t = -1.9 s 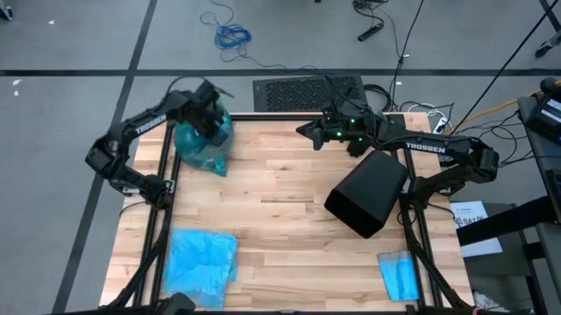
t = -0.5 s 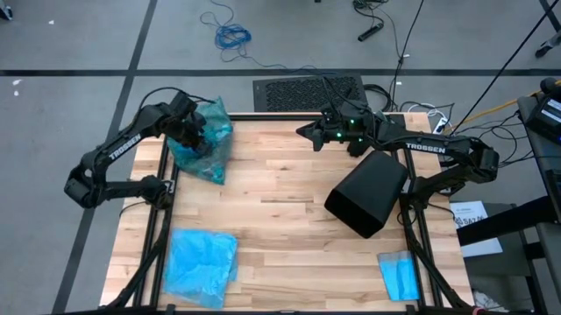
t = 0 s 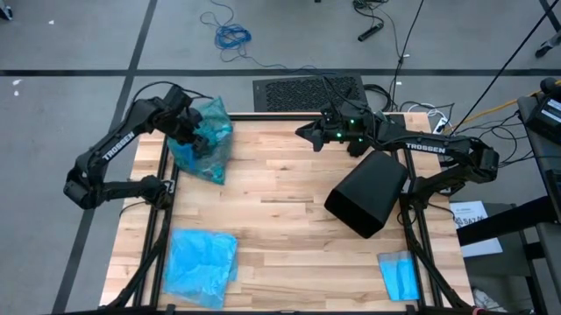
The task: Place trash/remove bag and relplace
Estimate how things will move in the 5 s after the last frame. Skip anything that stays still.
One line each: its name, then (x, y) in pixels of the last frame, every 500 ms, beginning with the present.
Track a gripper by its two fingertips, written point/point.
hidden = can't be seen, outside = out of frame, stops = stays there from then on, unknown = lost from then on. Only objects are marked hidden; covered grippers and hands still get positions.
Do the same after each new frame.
robot's left gripper: (198, 143)/(208, 148) (187, 140)/(198, 147) (172, 145)/(183, 154) (173, 144)/(184, 153) (179, 137)/(190, 145) (183, 132)/(194, 140) (183, 132)/(194, 140) (182, 132)/(194, 140) (185, 129)/(198, 135) (214, 90)/(220, 96) (195, 67)/(198, 76)

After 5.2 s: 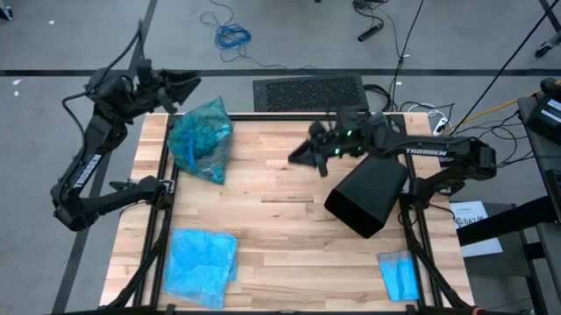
black trash bin: (367, 193) (367, 193) (367, 193) (367, 193) (369, 187) (375, 163) (375, 160) (375, 161) (375, 161) (375, 161) (370, 160)
robot's left gripper: (198, 73)/(200, 80) (199, 107)/(197, 111) (172, 132)/(172, 132) (171, 141)/(171, 141) (172, 137)/(172, 137) (172, 134)/(172, 134) (172, 134)/(172, 134) (173, 135)/(173, 135) stops
robot's right gripper: (288, 160)/(288, 157) (267, 198)/(268, 194) (262, 198)/(264, 194) (340, 201)/(344, 196) (357, 212)/(365, 202) (366, 207)/(367, 207) (362, 211)/(362, 211) (344, 190)/(344, 190) (389, 116)/(389, 116) (413, 131)/(413, 131) (407, 158)/(407, 158)

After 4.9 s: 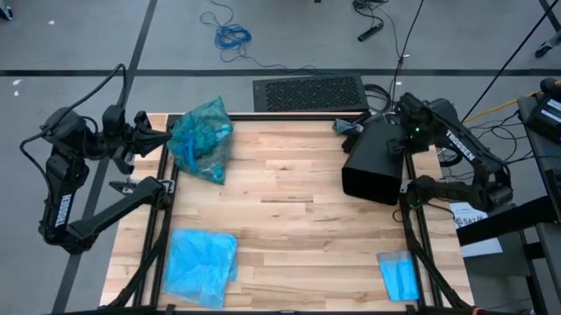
black trash bin: (375, 161) (352, 157) (333, 154) (334, 157) (334, 157) (334, 157) (324, 159) (298, 162) (271, 164) (263, 164) (263, 164)
robot's left gripper: (175, 135)/(175, 135) (177, 138)/(177, 138) (177, 138)/(177, 138) (198, 141)/(198, 141) (239, 137)/(239, 137) (274, 154)/(274, 154) (294, 159)/(294, 159) (292, 162)/(292, 162) (291, 158)/(291, 158) (262, 161)/(262, 161) (211, 171)/(211, 171)
robot's right gripper: (411, 155)/(411, 155) (390, 164)/(390, 164) (360, 167)/(360, 167) (385, 154)/(385, 154) (380, 150)/(380, 150) (379, 148)/(379, 148) (364, 150)/(364, 150) (342, 158)/(342, 158) (320, 161)/(320, 161) (322, 156)/(322, 156) (312, 177)/(312, 177)

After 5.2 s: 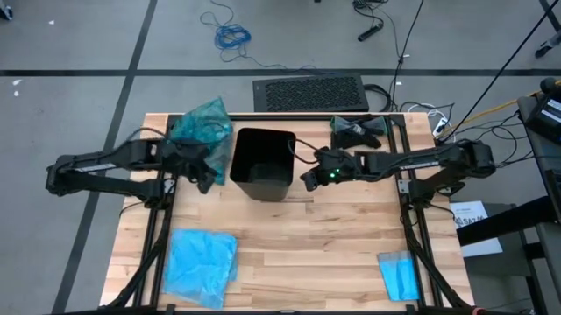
black trash bin: (263, 164) (268, 149) (273, 135) stops
empty blue plastic bag: (201, 266) (201, 266) (201, 266) (201, 266) (201, 266) (201, 266) (201, 266) (201, 266) (212, 259) (225, 250) (233, 245)
robot's left gripper: (219, 174)/(219, 174) (241, 170)/(241, 170) (247, 147)/(247, 147) (236, 145)/(236, 145) (213, 176)/(213, 176) (189, 211)/(189, 211) (197, 227)/(197, 227) (208, 239)/(208, 239) (228, 249)/(228, 249) (260, 225)/(260, 225) (232, 224)/(232, 224)
robot's right gripper: (301, 177)/(301, 177) (293, 160)/(293, 160) (299, 136)/(299, 136) (310, 140)/(310, 140) (317, 172)/(317, 172) (307, 200)/(307, 200) (294, 205)/(294, 205) (295, 202)/(295, 202) (296, 204)/(296, 204) (296, 206)/(296, 206) (299, 213)/(299, 213)

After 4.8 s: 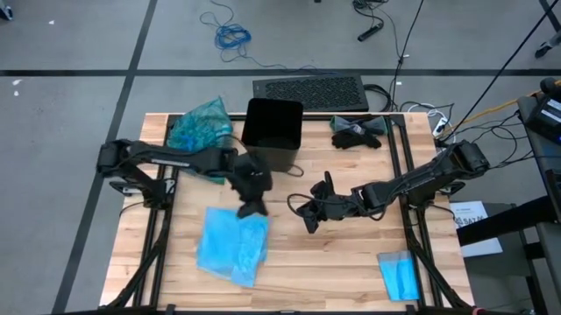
empty blue plastic bag: (233, 245) (233, 245) (248, 241) (251, 239) (251, 239) (251, 239) (247, 239) (244, 239) (242, 239) (243, 239) (248, 233)
robot's left gripper: (267, 215)/(267, 215) (221, 235)/(221, 235) (253, 231)/(253, 231) (270, 220)/(270, 220) (230, 227)/(230, 227) (221, 241)/(219, 248) (227, 233)/(236, 242) (225, 241)/(236, 245) (214, 239)/(225, 243) (205, 235)/(217, 239) (220, 248)/(227, 250)
robot's right gripper: (297, 210)/(297, 210) (299, 210)/(299, 210) (299, 206)/(299, 206) (299, 203)/(299, 203) (296, 223)/(297, 221) (289, 235)/(292, 225) (307, 227)/(311, 219) (324, 222)/(327, 214) (325, 217)/(328, 209) (328, 225)/(331, 218) (328, 225)/(331, 218)

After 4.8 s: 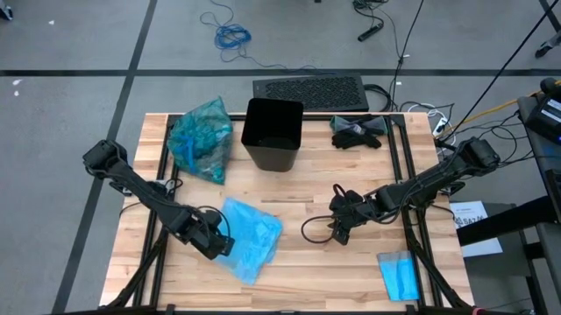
empty blue plastic bag: (245, 240) (254, 222) (264, 204) (276, 182) (290, 155) (291, 161) (277, 151) (278, 150) (279, 149) (312, 162) (328, 170)
robot's left gripper: (212, 244)/(223, 248) (238, 247)/(239, 247) (271, 213)/(271, 213) (271, 143)/(271, 143) (273, 133)/(273, 133) (277, 126)/(277, 126) (278, 117)/(278, 117) (277, 112)/(277, 112) (281, 123)/(281, 123) (286, 160)/(286, 161) (278, 175)/(279, 181)
robot's right gripper: (328, 225)/(331, 218) (325, 226)/(328, 219) (320, 226)/(322, 219) (325, 207)/(325, 199) (327, 178)/(327, 169) (326, 171)/(325, 159) (329, 180)/(326, 159) (327, 179)/(324, 156) (321, 146)/(321, 141) (326, 139)/(326, 139) (333, 135)/(333, 135)

